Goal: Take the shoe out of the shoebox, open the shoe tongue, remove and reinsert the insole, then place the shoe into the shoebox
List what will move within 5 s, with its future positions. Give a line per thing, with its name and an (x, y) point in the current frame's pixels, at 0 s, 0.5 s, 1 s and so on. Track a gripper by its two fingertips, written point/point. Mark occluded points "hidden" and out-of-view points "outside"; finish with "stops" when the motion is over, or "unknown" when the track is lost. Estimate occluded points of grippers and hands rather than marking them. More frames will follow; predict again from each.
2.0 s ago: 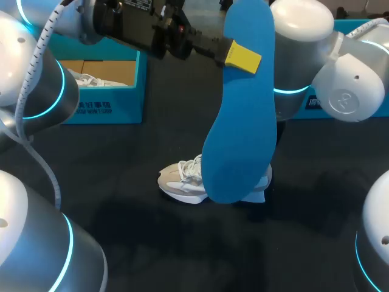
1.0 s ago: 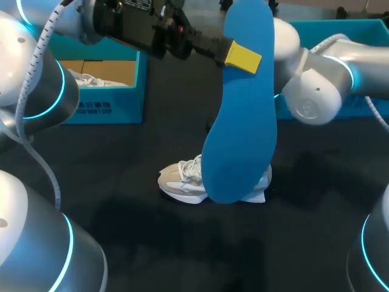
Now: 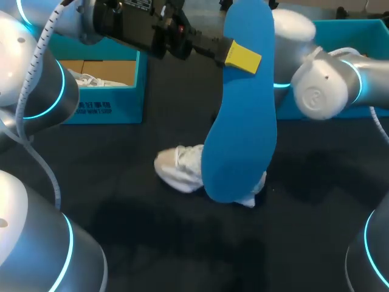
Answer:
white and beige sneaker: (211, 174) (213, 162) (220, 156) (228, 156) (228, 159) (226, 163) (225, 165) stops
robot's right gripper: (230, 165)/(231, 164) (236, 161)/(236, 160) (236, 165)/(237, 165) (240, 167)/(241, 167) (250, 167)/(251, 167) (240, 173)/(241, 173) (235, 179)/(241, 179) (224, 165)/(249, 171) (234, 150)/(255, 159) (233, 144)/(252, 158) (256, 121)/(268, 138)

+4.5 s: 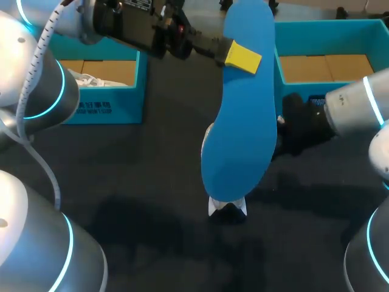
blue and black insole: (243, 105) (243, 105) (243, 105) (243, 105) (243, 104) (241, 90) (234, 84) (226, 80) (219, 76) (206, 83) (207, 91)
robot's left gripper: (259, 66)/(259, 65) (259, 66)/(259, 65) (259, 66)/(259, 65) (259, 66)/(259, 65) (259, 66)/(259, 65) (258, 67)/(258, 67) (236, 63)/(235, 64) (228, 66)/(227, 69) (226, 70)/(225, 73) (210, 88)/(209, 90) (211, 96)/(210, 98)
robot's right gripper: (233, 144)/(252, 158) (256, 121)/(268, 138) (283, 109)/(283, 130) (282, 106)/(280, 127) stops

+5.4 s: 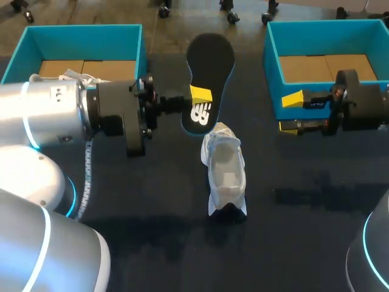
blue and black insole: (208, 83) (210, 107) (218, 127) (233, 130) (246, 125) (247, 119) (248, 123) (247, 126) (244, 129) (241, 131) (237, 136)
robot's left gripper: (211, 97)/(211, 99) (214, 120)/(214, 121) (225, 140)/(224, 141) (240, 144)/(240, 145) (254, 141)/(254, 141) (257, 139)/(253, 145) (237, 132)/(223, 146) (222, 121)/(204, 137) (222, 116)/(200, 132) (225, 118)/(198, 134) (238, 97)/(206, 115)
robot's right gripper: (282, 105)/(280, 126) (277, 101)/(276, 123) (258, 92)/(259, 116) (247, 103)/(248, 115) (243, 108)/(243, 114) (243, 110)/(243, 111) (244, 114)/(244, 115) (242, 120)/(242, 121) (239, 124)/(239, 125) (237, 122)/(237, 123) (232, 126)/(232, 128)

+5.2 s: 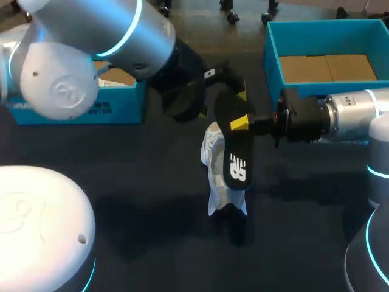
blue and black insole: (236, 138) (235, 135) (236, 137) (236, 138) (236, 138) (236, 137) (237, 137) (242, 135) (248, 131) (252, 127) (257, 123)
robot's left gripper: (243, 96)/(208, 112) (248, 94)/(209, 107) (262, 91)/(220, 102) (271, 91)/(228, 96) (273, 93)/(230, 94) (274, 91)/(230, 93) (274, 89)/(231, 92) (270, 69)/(227, 81) (250, 74)/(210, 89) (235, 70)/(201, 91) (223, 72)/(197, 99)
robot's right gripper: (231, 128)/(231, 129) (231, 125)/(231, 127) (231, 126)/(231, 127) (230, 128)/(230, 129) (231, 128)/(231, 129) (231, 127)/(231, 128) (231, 127)/(231, 128) (237, 127)/(237, 128) (243, 120)/(243, 121) (249, 114)/(249, 115) (253, 110)/(253, 111)

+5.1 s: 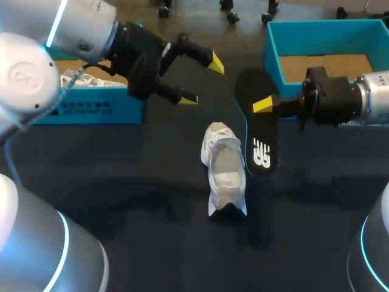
blue and black insole: (258, 122) (255, 117) (250, 115) (241, 115) (232, 115) (226, 115) (224, 115) (224, 123) (221, 140) (216, 147) (216, 147)
robot's left gripper: (222, 72)/(198, 99) (219, 69)/(201, 99) (220, 78)/(211, 108) (223, 82)/(221, 106) (229, 89)/(228, 100) (230, 92)/(229, 95) (228, 93)/(228, 95) (228, 99)/(228, 102) (226, 117)/(226, 119) (220, 124)/(220, 127) (220, 125)/(220, 127)
robot's right gripper: (253, 111)/(253, 112) (250, 107)/(250, 108) (246, 104)/(246, 105) (234, 104)/(234, 105) (225, 105)/(225, 106) (219, 106)/(219, 107) (219, 105)/(219, 109) (237, 104)/(239, 128) (262, 121)/(271, 136) (268, 120)/(283, 130) (268, 120)/(283, 130)

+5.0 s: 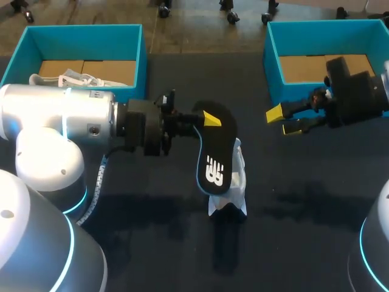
blue and black insole: (216, 147) (215, 147) (194, 131) (188, 136) (186, 145) (192, 161) (197, 168) (201, 169) (199, 165) (198, 162) (199, 159)
robot's left gripper: (220, 125)/(220, 127) (222, 125)/(222, 128) (212, 117)/(212, 120) (210, 119)/(210, 121) (204, 138)/(204, 140) (211, 155)/(211, 158) (213, 163)/(213, 166) (215, 165)/(215, 168) (214, 162)/(214, 165) (210, 160)/(210, 162) (210, 157)/(211, 160)
robot's right gripper: (268, 120)/(283, 130) (272, 121)/(284, 124) (269, 130)/(278, 113) (269, 136)/(277, 111) (273, 152)/(274, 118) (275, 153)/(274, 117) (278, 164)/(273, 129) (269, 169)/(260, 136) (263, 173)/(252, 144) (253, 174)/(245, 143) (253, 179)/(249, 148)

